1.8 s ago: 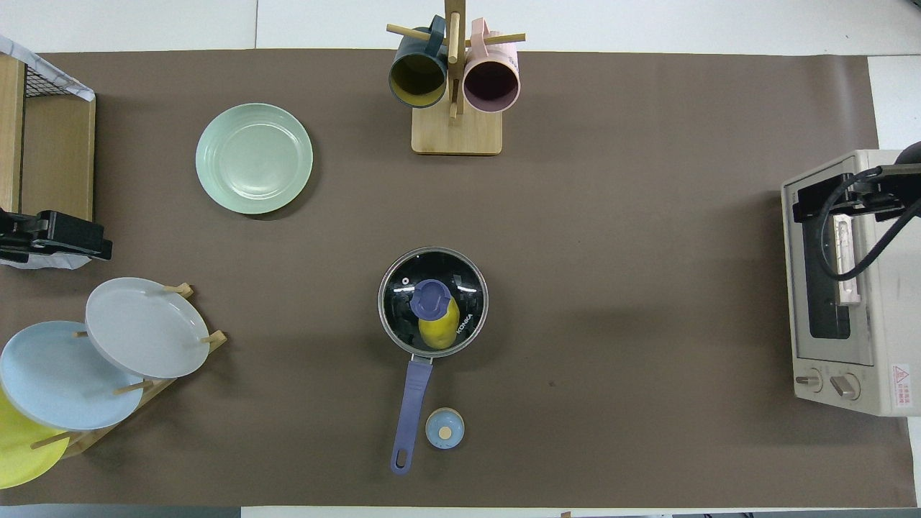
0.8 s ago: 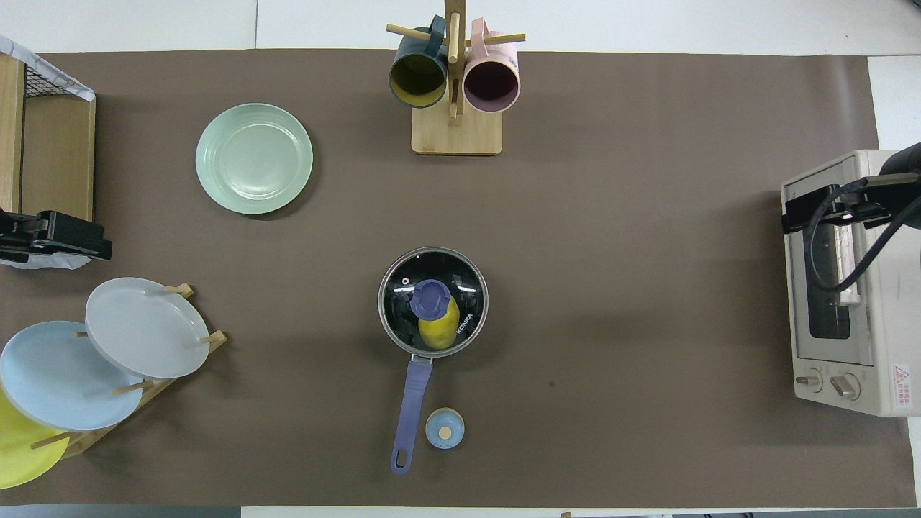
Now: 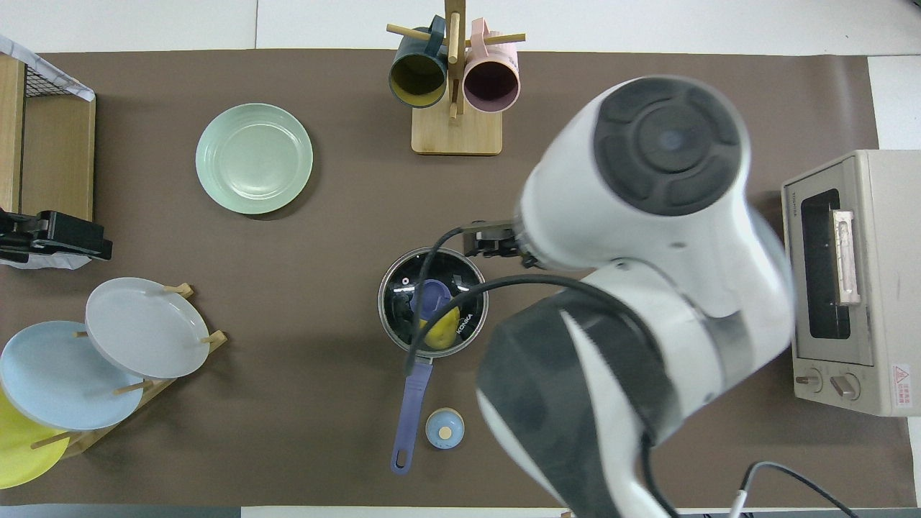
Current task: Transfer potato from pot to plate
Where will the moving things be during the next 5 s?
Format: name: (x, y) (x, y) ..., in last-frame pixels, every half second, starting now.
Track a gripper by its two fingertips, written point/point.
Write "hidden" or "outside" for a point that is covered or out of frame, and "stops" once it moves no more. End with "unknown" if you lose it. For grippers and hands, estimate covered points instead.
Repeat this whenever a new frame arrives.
glass lid with blue knob: (433, 301) hidden hidden (433, 301) (433, 301) (433, 301) (444, 289) (519, 238) (645, 194) (680, 202) (671, 222)
robot's left gripper: (101, 249)/(22, 252) (101, 249)/(22, 252) (101, 249)/(22, 252) (101, 249)/(22, 252) (101, 249)/(22, 252) (101, 249)/(22, 252) (101, 249)/(22, 252) (101, 252)/(22, 256) (104, 255)/(25, 258) (142, 258)/(63, 255) (310, 282)/(235, 280)
robot's right gripper: (562, 245)/(488, 248) (452, 280)/(388, 287) (453, 299)/(394, 307) (457, 306)/(402, 314) (453, 302)/(403, 310) (447, 300)/(407, 306) (449, 297)/(410, 303) (531, 229)/(487, 236) (680, 180)/(638, 186) (705, 195)/(668, 201) (695, 215)/(661, 220)

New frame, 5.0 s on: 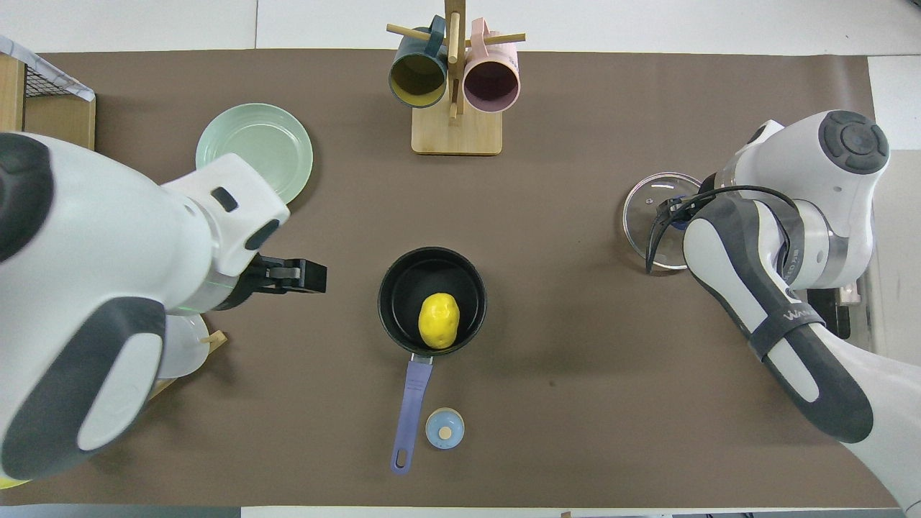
yellow potato: (439, 321) (439, 321) (439, 321) (439, 321) (439, 321) (439, 321) (439, 321) (435, 310) (369, 250) (277, 187) (239, 163)
robot's left gripper: (307, 280)/(231, 278) (438, 312)/(374, 311) (458, 305)/(400, 299) (455, 310)/(400, 303) (458, 307)/(405, 301) (462, 312)/(411, 307) (454, 312)/(422, 308) (455, 301)/(422, 298) (404, 240)/(363, 243) (246, 155)/(208, 160) (252, 150)/(220, 153)
robot's right gripper: (695, 214)/(661, 219) (698, 219)/(656, 225) (742, 194)/(685, 203) (813, 204)/(745, 215) (854, 230)/(782, 238) (883, 242)/(809, 246) stops

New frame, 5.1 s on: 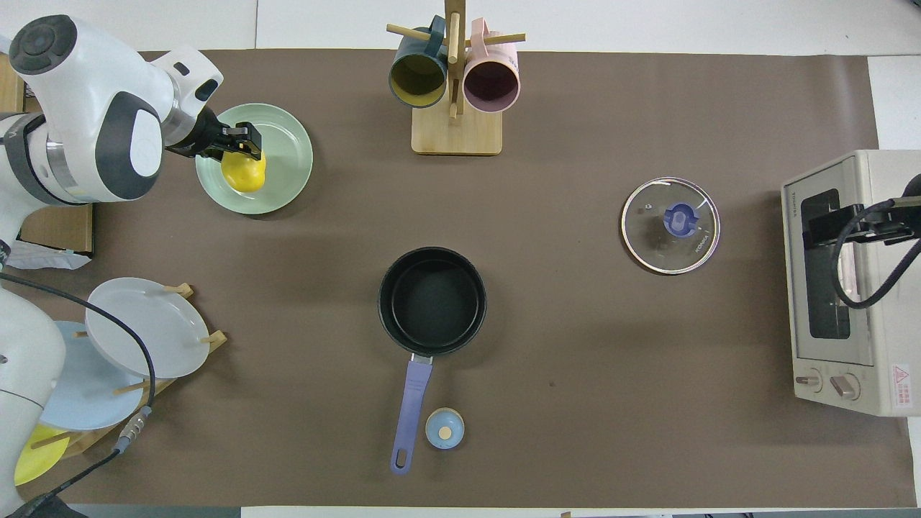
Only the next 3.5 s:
robot's left gripper: (255, 152)/(223, 154) (266, 159)/(235, 161) (261, 148)/(214, 148) (142, 144)/(74, 149) (66, 220)/outside (93, 239)/(13, 243) (96, 232)/(15, 234) (102, 231)/(22, 233)

